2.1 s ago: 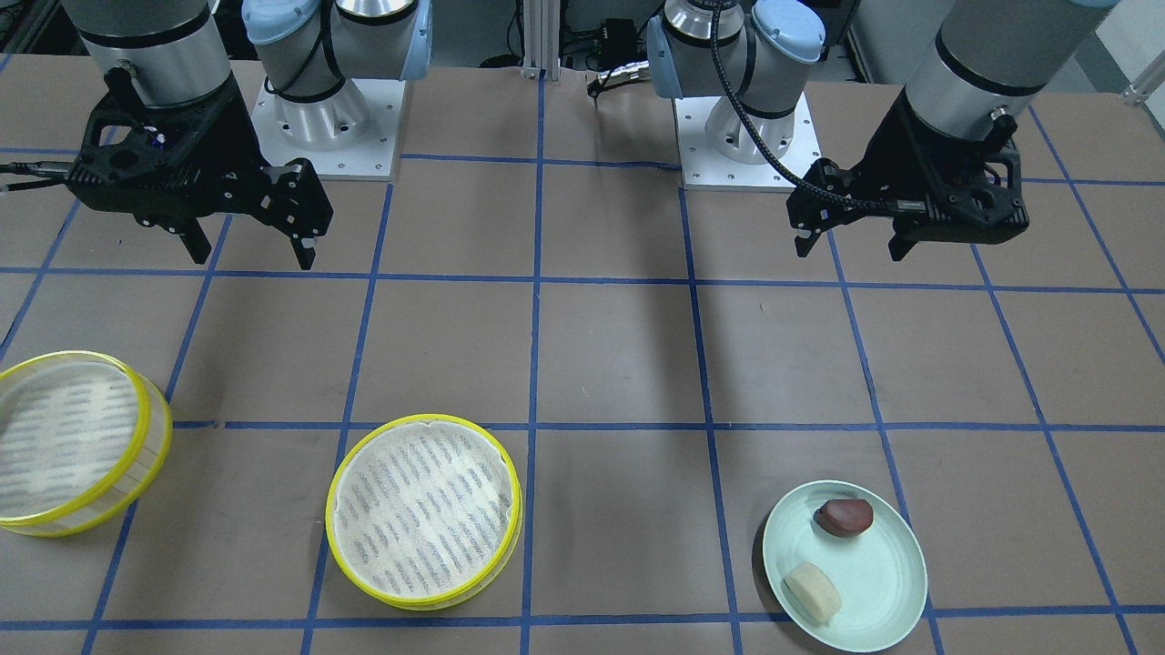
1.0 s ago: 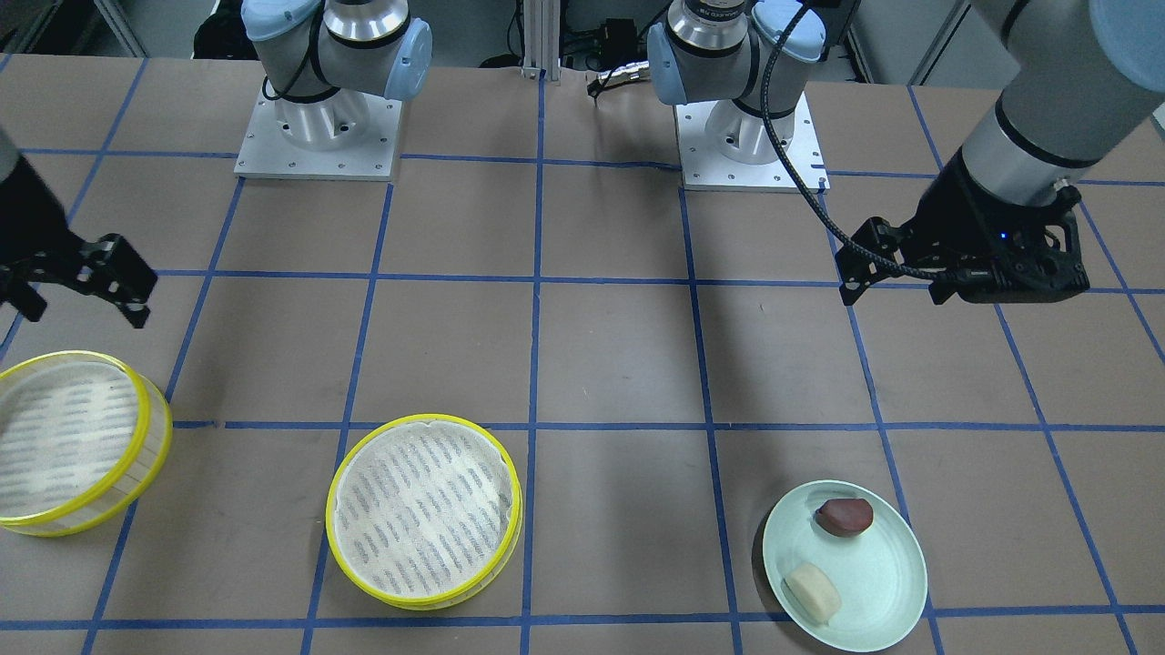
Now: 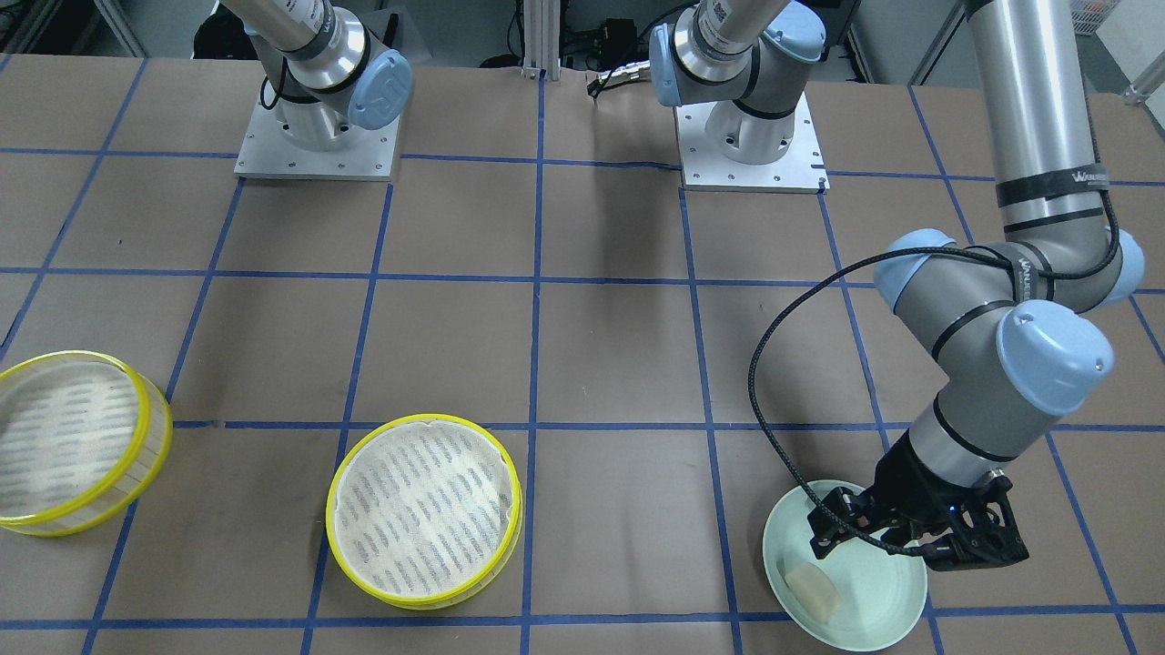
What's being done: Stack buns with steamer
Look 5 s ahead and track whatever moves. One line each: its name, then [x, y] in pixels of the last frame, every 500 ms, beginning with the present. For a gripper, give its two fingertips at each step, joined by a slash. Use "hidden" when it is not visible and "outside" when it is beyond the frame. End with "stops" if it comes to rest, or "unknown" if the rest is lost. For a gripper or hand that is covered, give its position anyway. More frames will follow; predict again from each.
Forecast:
white bun: [812, 589] [812, 589] [803, 587] [775, 580] [746, 573] [650, 554] [532, 531] [445, 510] [478, 498] stops
yellow-rimmed steamer tray: [71, 442] [71, 442] [71, 442] [71, 442] [71, 442] [69, 443] [66, 443] [62, 443] [54, 441] [77, 440] [118, 442]
robot's left gripper: [885, 546]/[819, 550] [857, 572]/[800, 584] [834, 582]/[794, 591] [830, 586]/[822, 588] [788, 574]/[782, 577] [609, 556]/[604, 558] [469, 508]/[462, 508] [469, 496]/[427, 500] [515, 508]/[444, 513] [549, 511]/[477, 519] [707, 506]/[632, 515]
robot's right gripper: outside outside outside outside outside outside outside outside outside outside [2, 430]/outside

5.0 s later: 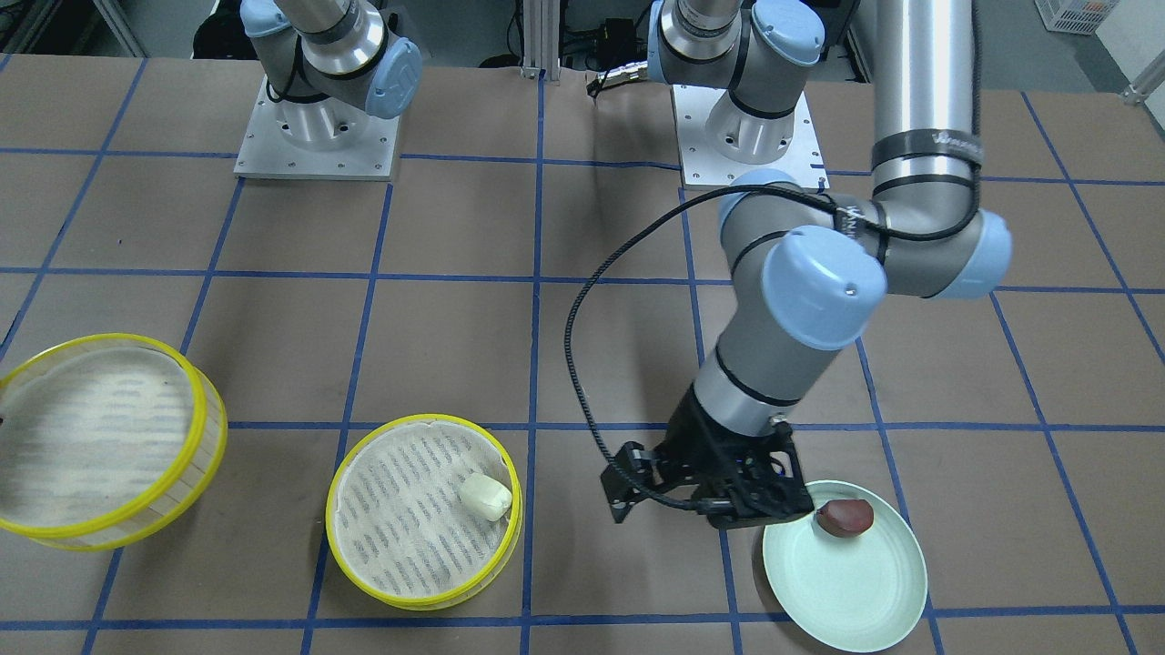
brown bun: [843, 517] [843, 517] [843, 517] [843, 517] [843, 517] [855, 511] [872, 502] [888, 494] [896, 481] [900, 465] [876, 452]
yellow-rimmed steamer tray: [106, 440] [236, 454] [364, 468] [384, 482] [403, 497] [410, 498] stops
robot's left gripper: [689, 508]/[615, 516] [848, 496]/[773, 499] [894, 509]/[822, 503] [887, 538]/[819, 529] [870, 531]/[814, 525] [855, 533]/[836, 531] [886, 534]/[867, 533] [889, 507]/[875, 507] [900, 486]/[886, 486] [900, 468]/[886, 468] [898, 466]/[884, 466]
robot's right gripper: outside [128, 426]/[120, 425] [271, 440]/[263, 438] [302, 450]/[295, 448] [317, 468]/[310, 466] [336, 468]/[329, 466] [331, 467]/[325, 465] [336, 462]/[329, 460] [335, 464]/[328, 462] [334, 465]/[327, 463] [342, 466]/[303, 455]

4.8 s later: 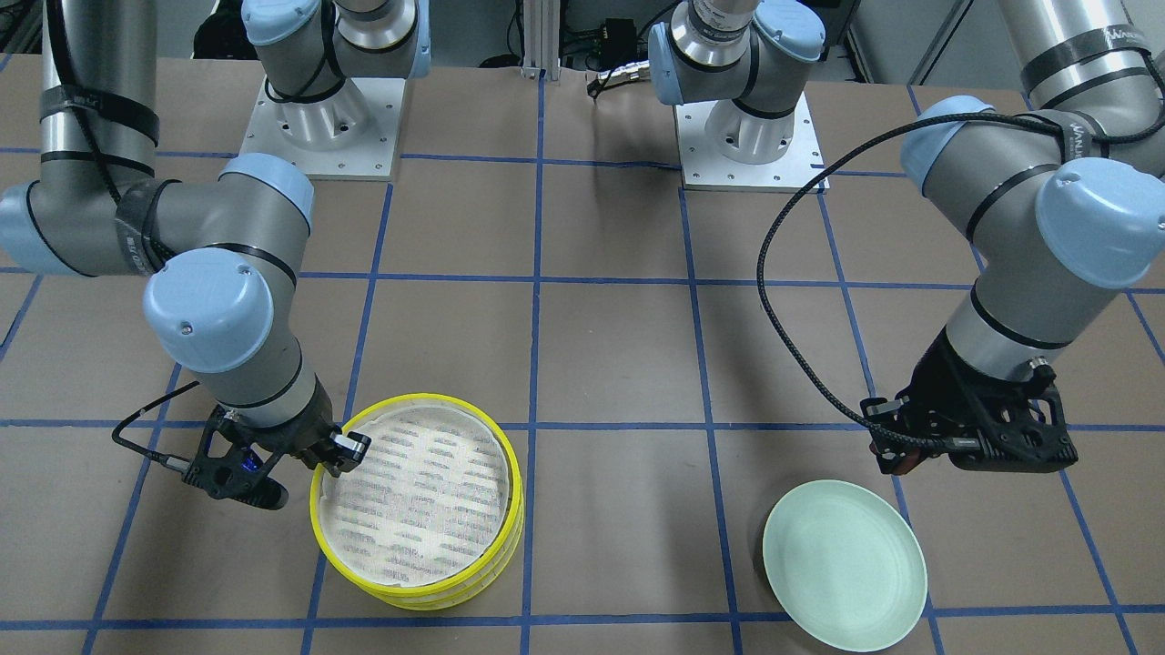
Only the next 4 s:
brown bun: [903, 455] [831, 448] [760, 441] [671, 447] [560, 471] [483, 484] [464, 493] [472, 501] [481, 510]
robot's left gripper: [897, 468]/[883, 467] [899, 465]/[885, 465] [801, 461]/[787, 462] [655, 447]/[641, 447] [548, 483]/[535, 482] [473, 492]/[458, 493] [471, 481]/[420, 482] [574, 462]/[494, 460] [790, 384]/[705, 389]
robot's right gripper: [337, 466]/[322, 462] [338, 433]/[264, 411] [318, 303]/[230, 285] [319, 242]/[223, 238] [319, 232]/[223, 229] [317, 237]/[220, 234] stops

